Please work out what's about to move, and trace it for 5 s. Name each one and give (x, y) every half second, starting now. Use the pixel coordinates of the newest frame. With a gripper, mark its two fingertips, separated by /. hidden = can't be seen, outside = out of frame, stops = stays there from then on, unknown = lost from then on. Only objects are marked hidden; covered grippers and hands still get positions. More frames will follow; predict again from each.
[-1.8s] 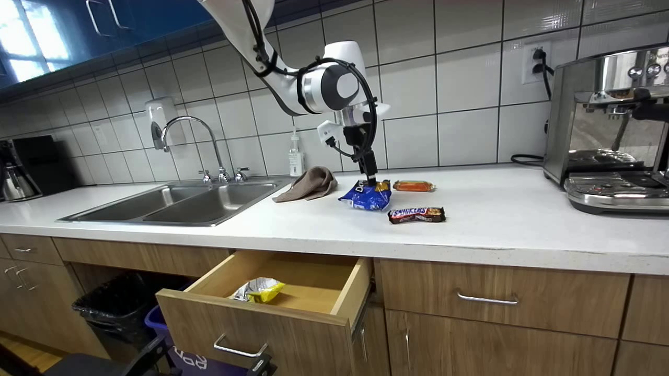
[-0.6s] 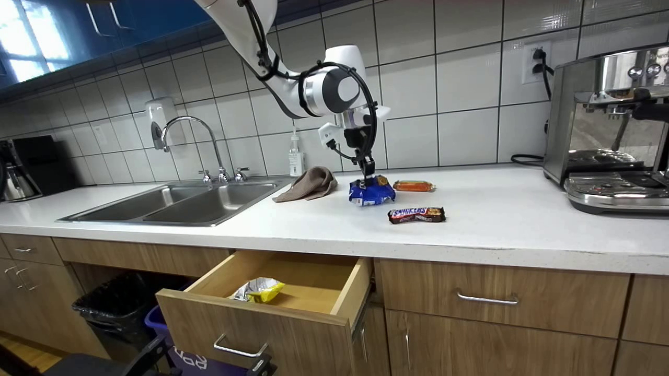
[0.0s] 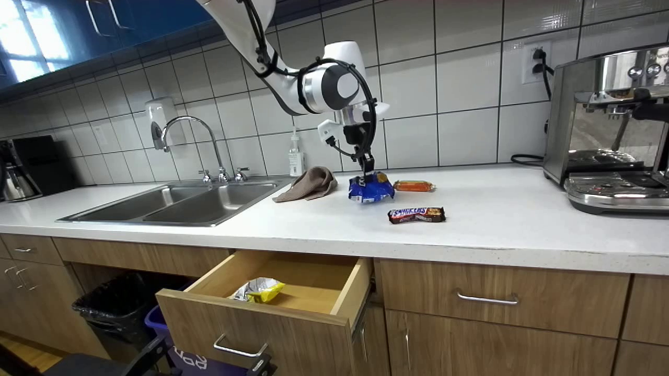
blue chip bag: (371, 188) (364, 177) (350, 176) (331, 180) (310, 190) (290, 212) (279, 232) (279, 241) (279, 251) (281, 257) (292, 288)
gripper: (370, 182)/(370, 182) (364, 171)/(364, 171) (351, 168)/(350, 168) (334, 168)/(334, 168) (312, 179)/(311, 179) (289, 203)/(289, 203) (277, 225)/(277, 224) (273, 233)/(273, 233) (275, 242)/(275, 242) (280, 247)/(279, 246) (284, 247)/(277, 241)

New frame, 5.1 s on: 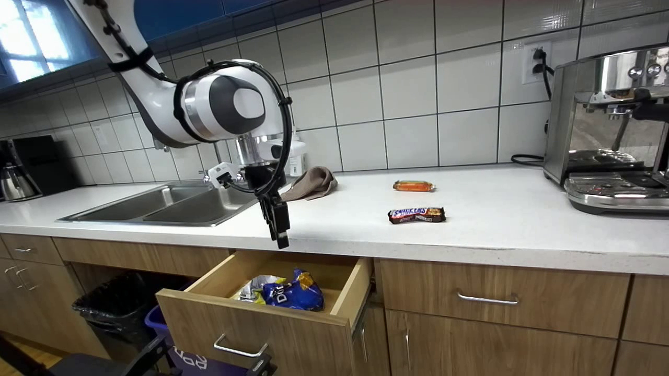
gripper: (284, 247)/(276, 240) (287, 241)/(273, 230) (281, 242)/(263, 233) (275, 246)/(251, 238) (267, 262)/(239, 256) (257, 281)/(227, 274) (250, 292)/(220, 284) (246, 307)/(216, 297) (248, 319)/(216, 310) (250, 329)/(218, 320) (256, 330)/(225, 321)

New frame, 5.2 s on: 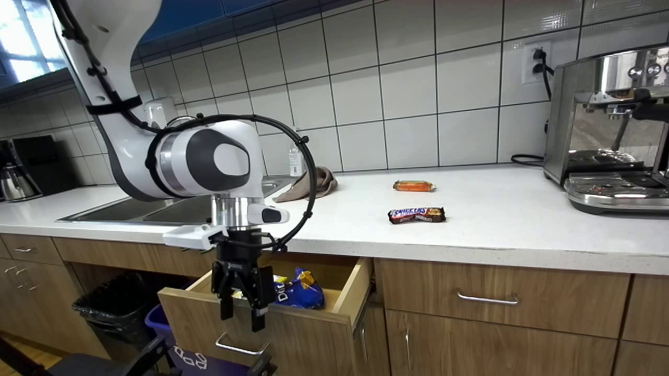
blue chip bag: (295, 291) (300, 286) (306, 279) (309, 275) (312, 271) (315, 267) hidden hidden hidden hidden hidden
wooden drawer with metal handle: (271, 311) (275, 308) (280, 303) (283, 300) (287, 296) (290, 293) (293, 290) (297, 287) stops
yellow and white snack bag: (262, 288) (269, 283) (276, 276) (280, 273) (283, 269) hidden hidden hidden hidden hidden hidden
gripper: (259, 329)/(227, 319) (268, 319)/(237, 311) (279, 310)/(249, 303) (286, 305)/(256, 298) (291, 299)/(262, 293) (296, 293)/(268, 287) (302, 286)/(274, 281) (305, 280)/(279, 275) stops

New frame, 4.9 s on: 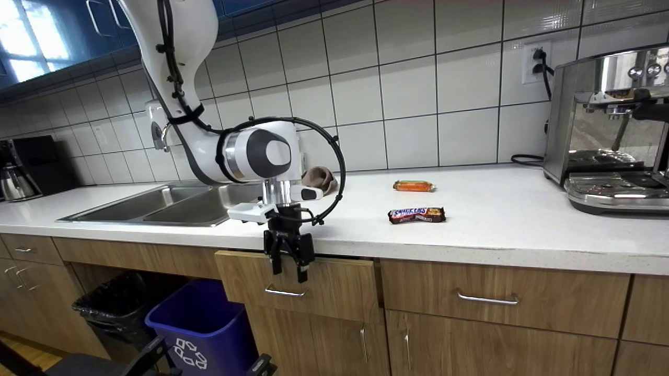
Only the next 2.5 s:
gripper: (303, 281)/(278, 275) (302, 277)/(277, 270) (302, 264)/(277, 257) (299, 251)/(274, 244) (295, 239)/(270, 232) (293, 233)/(269, 225)

